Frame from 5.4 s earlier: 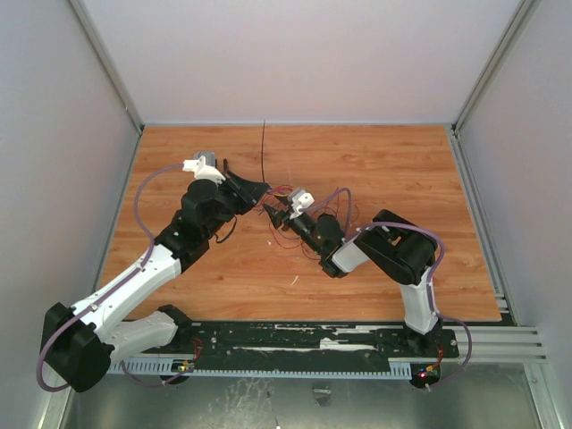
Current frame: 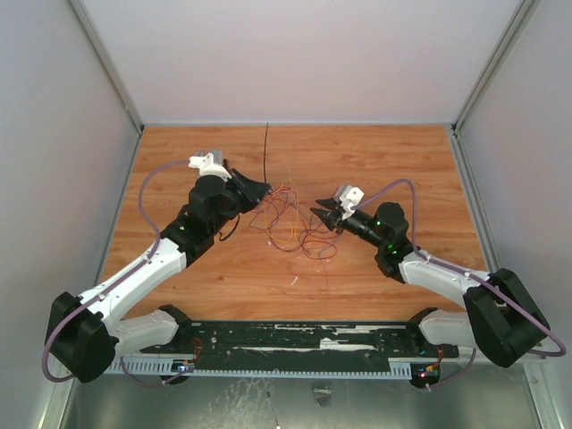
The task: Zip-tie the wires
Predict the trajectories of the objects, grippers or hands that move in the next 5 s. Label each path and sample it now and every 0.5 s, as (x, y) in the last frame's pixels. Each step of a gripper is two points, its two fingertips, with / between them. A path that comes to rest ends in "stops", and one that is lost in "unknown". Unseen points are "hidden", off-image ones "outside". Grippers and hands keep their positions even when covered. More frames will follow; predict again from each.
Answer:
right gripper: (310, 209)/(316, 201) (308, 212)/(315, 203) (306, 214)/(313, 204) (304, 217)/(311, 206) (302, 219)/(309, 207) (300, 222)/(308, 209) (298, 224)/(306, 210) (296, 227)/(304, 212) (294, 229)/(302, 213) (292, 232)/(301, 215) (290, 234)/(299, 216)

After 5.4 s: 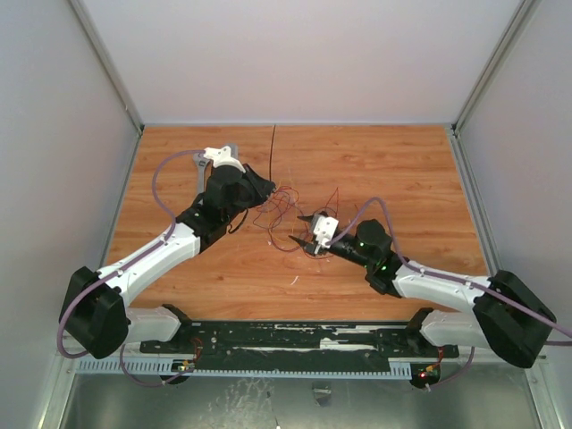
black zip tie: (271, 156) (272, 154) (273, 152) (274, 151) (274, 149) (275, 148) (276, 146) (277, 144) (278, 143) stops
left gripper: (275, 185)/(272, 190) (276, 184)/(272, 189) (276, 182)/(273, 188) (277, 181)/(273, 186) (278, 180)/(274, 185) (278, 178)/(275, 184) (279, 177)/(275, 182) (279, 176)/(276, 181) stops
right gripper: (289, 236)/(298, 217) (288, 233)/(297, 214) (287, 230)/(297, 211) (286, 227)/(297, 208) (286, 224)/(297, 205) (285, 221)/(296, 202) (284, 218)/(296, 199) (283, 216)/(296, 196) (283, 213)/(296, 193) (282, 210)/(295, 190) (281, 207)/(295, 187)

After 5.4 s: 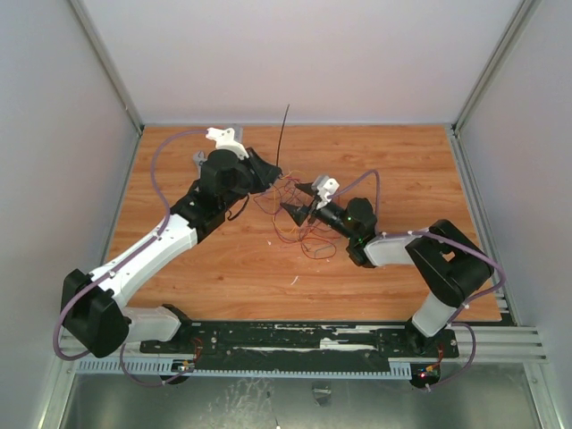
black zip tie: (281, 139) (280, 137) (279, 136) (278, 135) (278, 134) (277, 133) (276, 132) (275, 131) stops
right gripper: (281, 205)/(295, 185) (282, 204)/(296, 185) (284, 203)/(298, 184) (286, 202)/(299, 184) (288, 200)/(300, 183) (290, 199)/(302, 183) (291, 198)/(303, 182) (293, 197)/(305, 182) (295, 196)/(306, 181) stops

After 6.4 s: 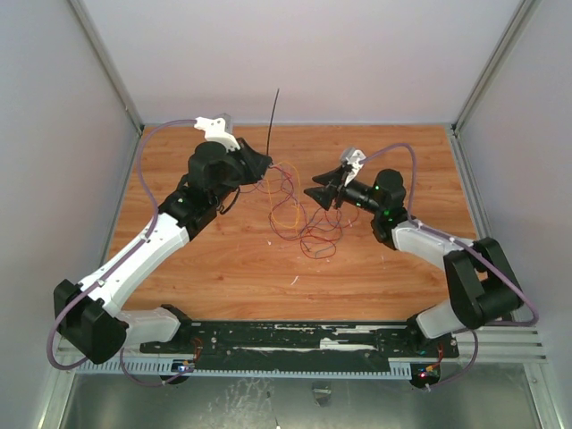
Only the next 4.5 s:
right gripper: (304, 191)/(313, 179) (303, 192)/(311, 180) (302, 192)/(310, 181) (301, 192)/(308, 182) (301, 193)/(307, 183) (300, 193)/(305, 184) (299, 193)/(303, 185) (298, 193)/(302, 186) stops

